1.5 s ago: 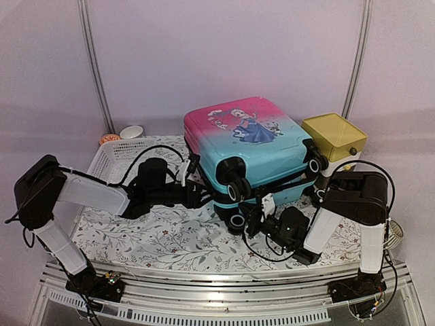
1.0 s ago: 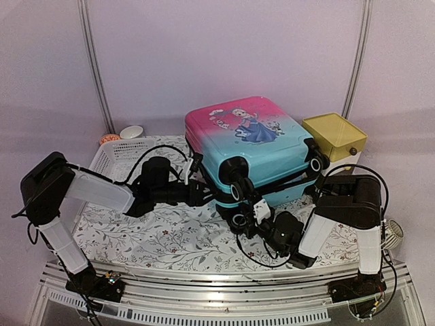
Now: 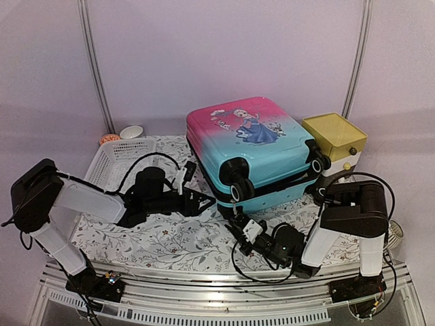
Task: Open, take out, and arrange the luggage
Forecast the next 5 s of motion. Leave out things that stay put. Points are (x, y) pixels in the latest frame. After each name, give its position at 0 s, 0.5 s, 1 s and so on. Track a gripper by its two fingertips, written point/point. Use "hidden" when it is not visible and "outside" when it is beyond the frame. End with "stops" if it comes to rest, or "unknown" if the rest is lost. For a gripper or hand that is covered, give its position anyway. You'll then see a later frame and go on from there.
robot's left gripper: (207, 197)/(215, 201) (209, 203)/(218, 209) (220, 213)/(233, 221) (224, 203)/(240, 209) (224, 208)/(236, 211) (223, 206)/(240, 212) (223, 206)/(237, 211) (224, 206)/(224, 206) (219, 206)/(219, 206) (222, 203)/(227, 205) (225, 203)/(230, 206)
robot's right gripper: (226, 225)/(231, 218) (241, 216)/(250, 207) (266, 193)/(274, 188) (269, 200)/(276, 195) (271, 200)/(278, 196) (272, 200)/(278, 197) (272, 201)/(278, 197) (272, 201)/(278, 197) (268, 203)/(275, 199) (265, 204)/(271, 199) (247, 212)/(252, 206)

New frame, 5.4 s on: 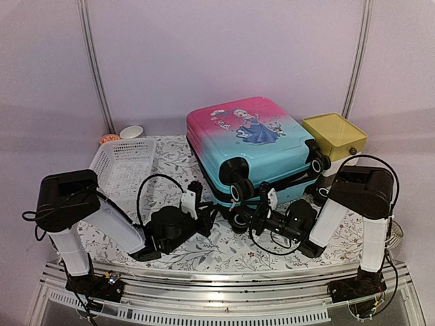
robot's left gripper: (212, 203)/(218, 205) (208, 193)/(213, 195) (215, 192)/(219, 194) (223, 186)/(228, 189) (224, 184)/(228, 187) (217, 197)/(221, 200) (223, 202)/(228, 206) (221, 203)/(228, 208) (211, 200)/(218, 205) (208, 196)/(214, 200) (216, 207)/(222, 211)
robot's right gripper: (236, 208)/(241, 203) (232, 211)/(236, 207) (230, 208)/(230, 208) (233, 210)/(233, 210) (222, 208)/(222, 208) (226, 212)/(226, 211) (247, 208)/(248, 206) (247, 214)/(255, 206) (245, 216)/(253, 208) (235, 212)/(243, 206) (240, 213)/(247, 207)

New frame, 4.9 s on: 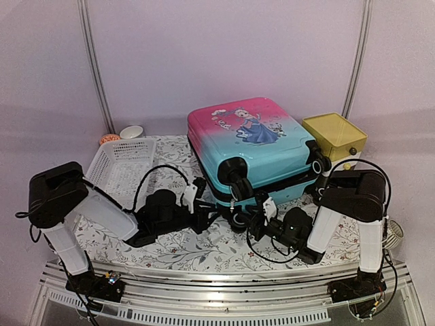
robot's left gripper: (215, 206)/(221, 211) (223, 207)/(234, 213) (221, 205)/(238, 211) (220, 205)/(235, 209) (220, 205)/(235, 209) (219, 200)/(234, 202) (230, 202)/(231, 202) (228, 204)/(228, 204) (226, 204)/(227, 204) stops
robot's right gripper: (239, 213)/(246, 207) (250, 211)/(256, 206) (263, 205)/(270, 200) (267, 204)/(274, 200) (267, 204)/(274, 200) (267, 204)/(274, 200) (269, 205)/(275, 201) (268, 188)/(279, 180) (256, 181)/(279, 173) (251, 178)/(276, 172) (234, 183)/(258, 180)

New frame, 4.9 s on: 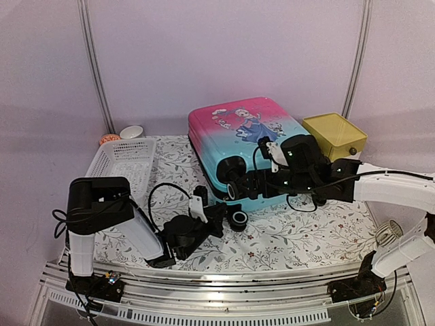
robot's left gripper: (224, 204)/(224, 204) (221, 204)/(222, 204) (216, 201)/(216, 201) (203, 188)/(203, 188) (199, 182)/(200, 182) (195, 180)/(195, 180) (170, 172)/(183, 169) (155, 174)/(177, 168) (153, 173)/(174, 170) (160, 175)/(179, 174) (166, 175)/(183, 175)
robot's right gripper: (237, 184)/(261, 180) (223, 186)/(245, 181) (229, 188)/(244, 185) (228, 189)/(242, 185) (224, 191)/(238, 186) (215, 195)/(236, 184) (226, 170)/(253, 160) (265, 152)/(291, 151) (280, 154)/(305, 156) (290, 156)/(314, 160) (290, 160)/(315, 162)

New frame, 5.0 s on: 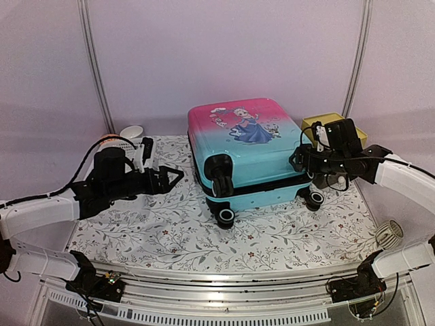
pink and turquoise suitcase: (248, 157) (248, 157) (248, 157) (248, 157) (248, 157) (245, 158) (242, 159) stops
robot's left gripper: (166, 175)/(183, 175) (179, 177)/(199, 177) (183, 180)/(206, 180) (179, 178)/(203, 177) (178, 178)/(201, 176) (165, 171)/(187, 166) (153, 169)/(176, 164) (154, 169)/(177, 165) (163, 181)/(188, 181) (170, 182)/(196, 183) (179, 181)/(196, 182)
robot's right gripper: (290, 160)/(315, 162) (299, 157)/(323, 160) (301, 165)/(326, 166) (309, 170)/(334, 168) (308, 169)/(331, 169) (306, 170)/(320, 170) (284, 189)/(303, 189) (293, 173)/(319, 176) (288, 173)/(312, 174) (286, 179)/(308, 179) (284, 184)/(299, 183)

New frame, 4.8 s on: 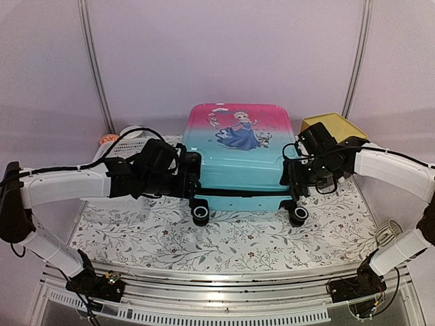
pink and turquoise suitcase: (240, 160) (239, 158) (239, 156) (239, 156) (239, 156) (239, 156) (239, 156) (239, 156) (233, 156) (230, 154) (229, 150)
robot's left gripper: (179, 184)/(199, 186) (169, 169)/(184, 170) (165, 155)/(185, 158) (148, 149)/(170, 151) (208, 186)/(233, 197) (246, 196)/(273, 204) (258, 196)/(284, 203) (268, 192)/(290, 197) (259, 193)/(273, 197) (215, 168)/(228, 169) (203, 153)/(214, 153)
robot's right gripper: (287, 182)/(302, 181) (260, 194)/(281, 197) (246, 189)/(277, 196) (273, 158)/(300, 166) (289, 150)/(314, 158) (290, 159)/(314, 168) (293, 158)/(316, 167) (294, 161)/(317, 169) (295, 164)/(318, 172) (295, 165)/(317, 173) (288, 159)/(304, 168)

